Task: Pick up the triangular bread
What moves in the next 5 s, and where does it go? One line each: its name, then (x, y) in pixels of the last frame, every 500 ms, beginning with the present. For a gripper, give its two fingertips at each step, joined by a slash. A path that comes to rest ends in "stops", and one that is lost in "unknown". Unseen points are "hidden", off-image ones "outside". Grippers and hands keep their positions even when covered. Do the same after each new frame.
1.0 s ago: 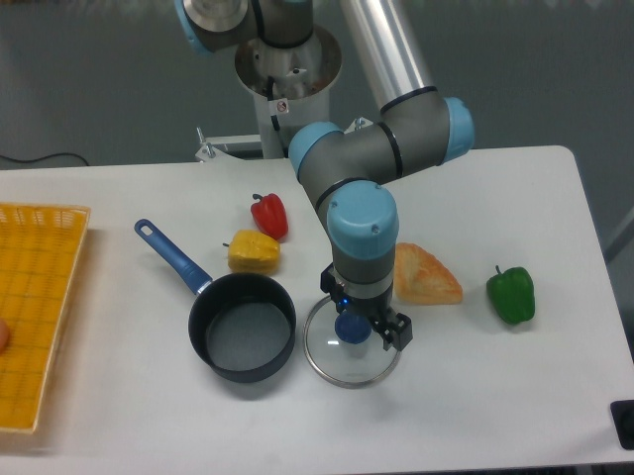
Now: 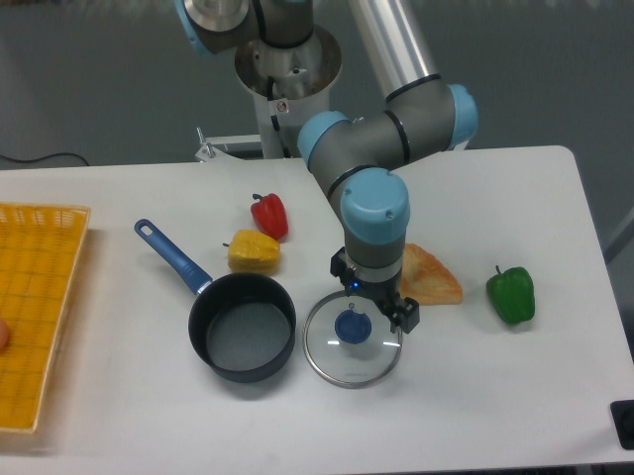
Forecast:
triangular bread: (424, 277) (424, 277) (424, 277) (424, 277) (424, 277) (425, 279) (429, 283) (433, 273) (423, 262) (402, 250) (392, 247)
gripper: (395, 328)/(352, 295) (412, 312)/(381, 270) (429, 294)/(399, 254) (440, 293)/(411, 253) (444, 297)/(414, 258) (440, 298)/(412, 259) (430, 285)/(425, 279) (439, 279)/(435, 274) (426, 266)/(422, 260) (404, 250)/(400, 244) (393, 253)/(389, 247)

